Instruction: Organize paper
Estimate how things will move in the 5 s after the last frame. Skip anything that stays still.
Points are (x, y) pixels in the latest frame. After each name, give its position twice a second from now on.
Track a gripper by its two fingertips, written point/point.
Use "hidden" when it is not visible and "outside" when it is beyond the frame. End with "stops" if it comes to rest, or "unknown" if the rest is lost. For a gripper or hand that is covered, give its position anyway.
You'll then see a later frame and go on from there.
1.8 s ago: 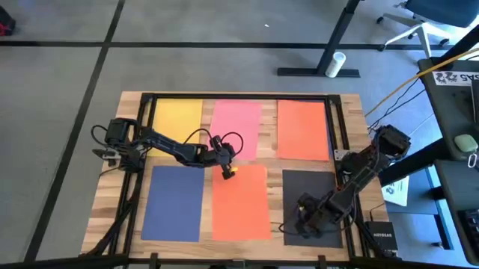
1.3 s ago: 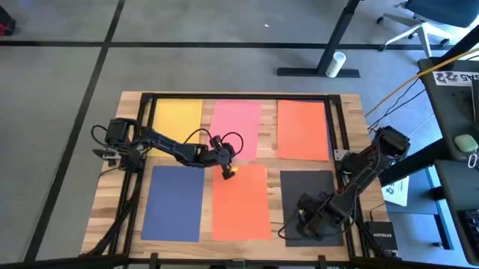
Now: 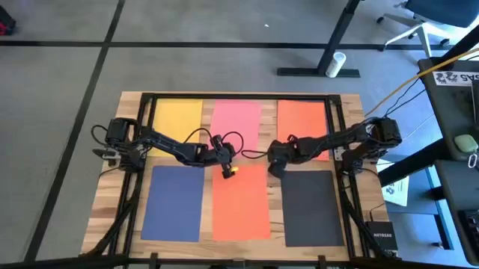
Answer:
orange paper sheet: (302, 129) (303, 129) (303, 129) (303, 129) (303, 129) (301, 131) (291, 142) (277, 164) (264, 186) (258, 197) (256, 203)
left gripper: (231, 166)/(231, 162) (231, 166)/(231, 162) (231, 166)/(231, 162) (231, 166)/(231, 162) (231, 166)/(231, 162) (231, 166)/(231, 162) (230, 165)/(230, 161) (227, 161)/(227, 157) (224, 157)/(224, 153) stops
right gripper: (278, 164)/(276, 158) (278, 161)/(278, 156) (278, 159)/(277, 156) (280, 160)/(279, 156) (280, 160)/(279, 156) (278, 160)/(278, 158) (269, 170)/(269, 168) (258, 189)/(258, 187) (246, 208)/(246, 206) (238, 219)/(238, 217) (231, 224)/(231, 223)

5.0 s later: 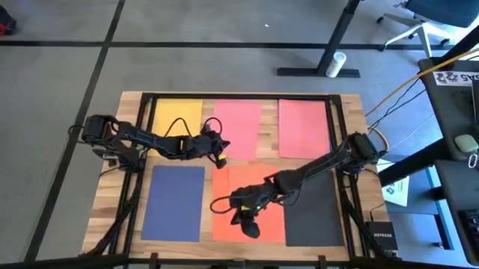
orange paper sheet: (256, 203) (257, 203) (257, 203) (253, 203) (249, 202) (246, 202) (247, 201) (247, 200) (246, 201) (243, 202) (241, 204)
left gripper: (222, 155)/(223, 152) (215, 171)/(216, 167) (208, 187)/(209, 183) stops
right gripper: (231, 224)/(231, 223) (250, 205)/(248, 202) (259, 200)/(256, 196) (259, 198)/(257, 194) (258, 197)/(256, 192) (258, 195)/(256, 190) (260, 189)/(258, 184) (261, 182)/(260, 178) (262, 182)/(260, 177) (262, 185)/(260, 181) (262, 188)/(260, 184)

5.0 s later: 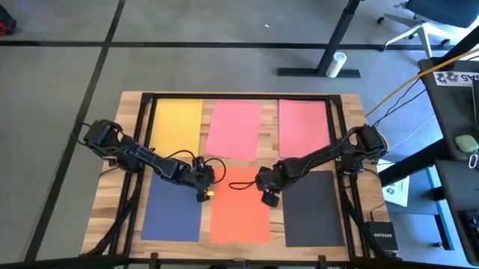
pink paper sheet: (304, 129) (304, 129) (304, 129) (303, 130) (301, 131) (299, 133) (299, 133) (299, 132) (290, 135) (274, 135) (257, 130)
left gripper: (210, 188)/(210, 185) (212, 185)/(212, 182) (213, 183)/(214, 179) (213, 183)/(214, 179) (213, 183)/(214, 179) (213, 183)/(214, 179) (213, 183)/(214, 179) (213, 183)/(214, 179) (214, 182)/(215, 178) (217, 179)/(218, 176) (221, 177)/(221, 175)
right gripper: (262, 188)/(260, 184) (270, 177)/(269, 172) (277, 167)/(276, 161) (278, 163)/(277, 158) (277, 163)/(276, 159) (275, 163)/(275, 160) (275, 163)/(275, 160) (275, 162)/(275, 161) (266, 156)/(266, 155) (249, 142)/(249, 141) (231, 133)/(231, 131)

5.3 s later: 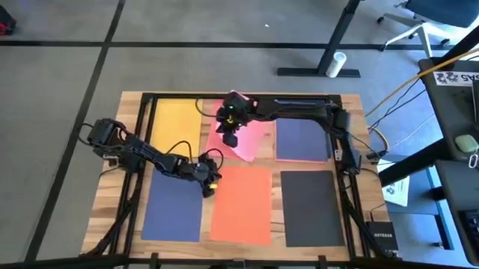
blue paper sheet: (301, 131) (301, 131) (301, 131) (301, 131) (301, 131) (301, 131) (301, 131) (301, 131) (301, 130) (298, 132) (284, 140)
left gripper: (222, 178)/(222, 176) (222, 178)/(222, 176) (222, 178)/(222, 176) (222, 178)/(222, 176) (222, 178)/(222, 176) (222, 178)/(222, 176) (223, 178)/(223, 176) (223, 178)/(223, 176) (223, 178)/(223, 176) (225, 177)/(225, 175) (235, 175)/(235, 170)
right gripper: (216, 132)/(216, 130) (213, 137)/(213, 135) (213, 138)/(213, 132) (223, 140)/(223, 133) (238, 145)/(238, 138) (260, 152)/(259, 146) (274, 164)/(273, 158) (276, 163)/(275, 158) (277, 160)/(277, 157) (274, 160)/(274, 159) (263, 166)/(263, 164)

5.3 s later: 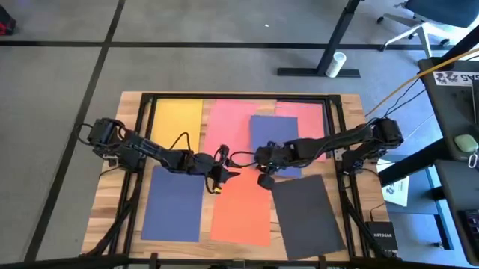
blue paper sheet: (275, 146) (269, 151) (265, 155) (264, 155) (251, 161) (229, 171) (197, 185) (178, 193) (173, 202) (174, 210) (175, 211)
left gripper: (241, 173)/(241, 167) (245, 175)/(245, 168) (246, 173)/(246, 167) (245, 169)/(246, 167) (232, 180)/(232, 178) (208, 198)/(208, 197) (175, 219)/(175, 218) (154, 230)/(155, 228) (148, 234)/(148, 233) (145, 237)/(145, 236) (144, 238)/(144, 237)
right gripper: (257, 169)/(257, 167) (251, 171)/(251, 170) (247, 173)/(247, 171) (246, 174)/(246, 171) (248, 174)/(248, 171) (251, 174)/(251, 171) stops

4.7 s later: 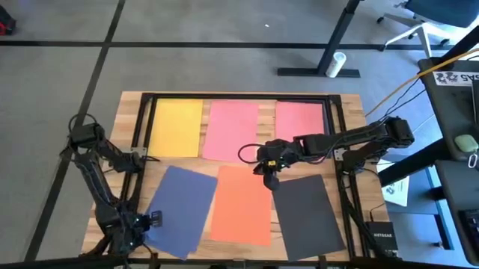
left gripper: (144, 238)/(144, 237) (144, 238)/(144, 237) (145, 238)/(146, 236) (148, 238)/(149, 235) (146, 241)/(148, 237) (148, 242)/(150, 238) (147, 241)/(149, 236) (147, 241)/(149, 236) (147, 242)/(149, 238) (175, 228)/(178, 224) (187, 226)/(190, 222)

